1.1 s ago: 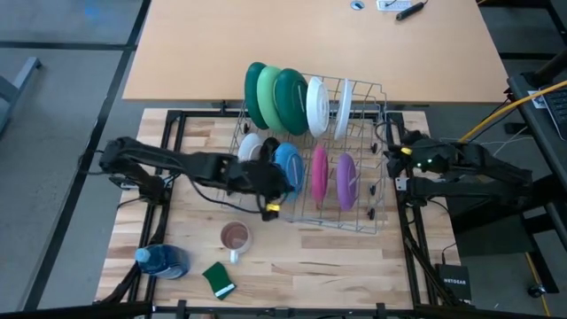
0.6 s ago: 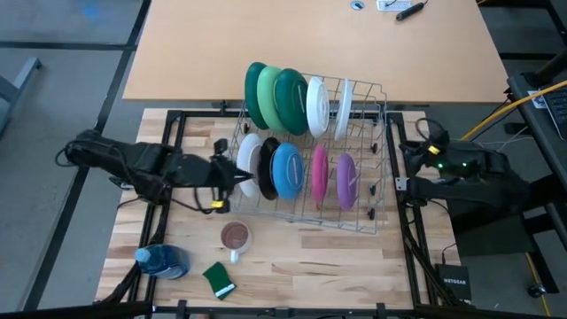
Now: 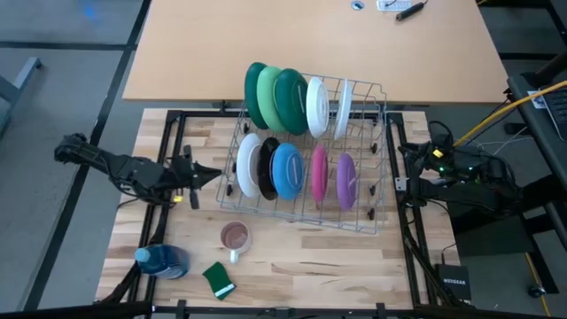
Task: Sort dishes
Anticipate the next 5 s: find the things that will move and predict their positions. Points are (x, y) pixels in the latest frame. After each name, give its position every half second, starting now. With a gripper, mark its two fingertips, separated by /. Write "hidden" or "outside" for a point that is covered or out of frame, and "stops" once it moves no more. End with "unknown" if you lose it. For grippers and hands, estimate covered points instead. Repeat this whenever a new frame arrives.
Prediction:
robot's right gripper: (398, 147)/(402, 144) (389, 152)/(393, 148) (366, 152)/(369, 148) (358, 161)/(360, 157) stops

